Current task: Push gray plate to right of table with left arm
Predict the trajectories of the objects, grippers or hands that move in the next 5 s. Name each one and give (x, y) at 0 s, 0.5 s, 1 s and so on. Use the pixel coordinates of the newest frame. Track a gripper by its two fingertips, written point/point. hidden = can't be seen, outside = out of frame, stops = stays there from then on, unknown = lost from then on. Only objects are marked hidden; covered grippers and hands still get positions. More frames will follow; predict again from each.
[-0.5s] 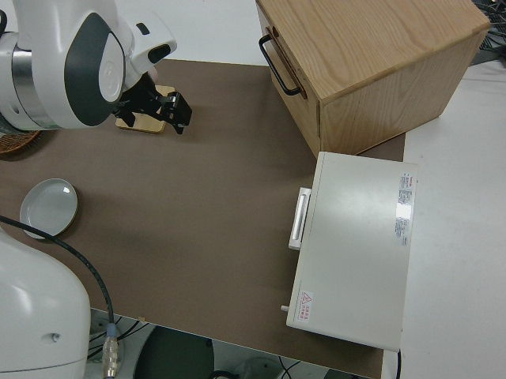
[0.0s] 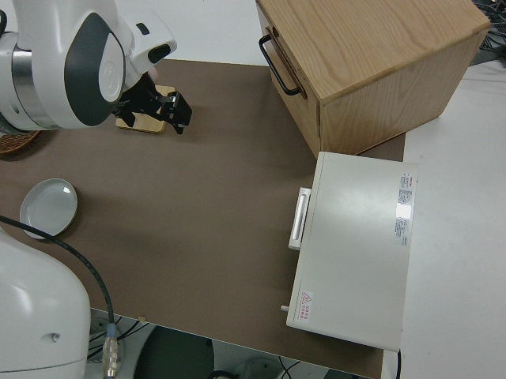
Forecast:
left gripper: outside outside outside outside outside outside outside outside (21, 183)/(19, 186) (30, 195)/(29, 198) (35, 201)/(33, 204)

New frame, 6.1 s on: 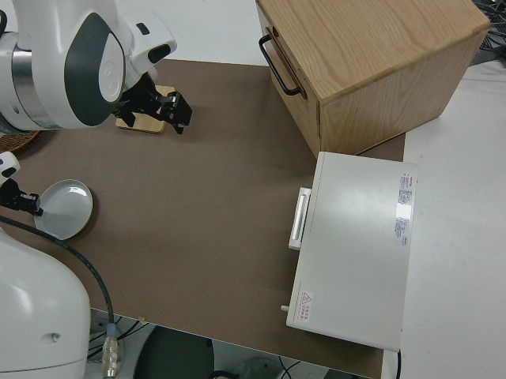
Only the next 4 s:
gray plate: (63, 209) (88, 215) (112, 221) (137, 226) (164, 231) (171, 232) (178, 234) stops
left gripper: (42, 212)/(40, 215) (65, 218)/(63, 221) (88, 224)/(86, 227) (111, 230)/(109, 233) (137, 233)/(135, 236) (142, 228)/(129, 233) (148, 224)/(122, 230) outside outside

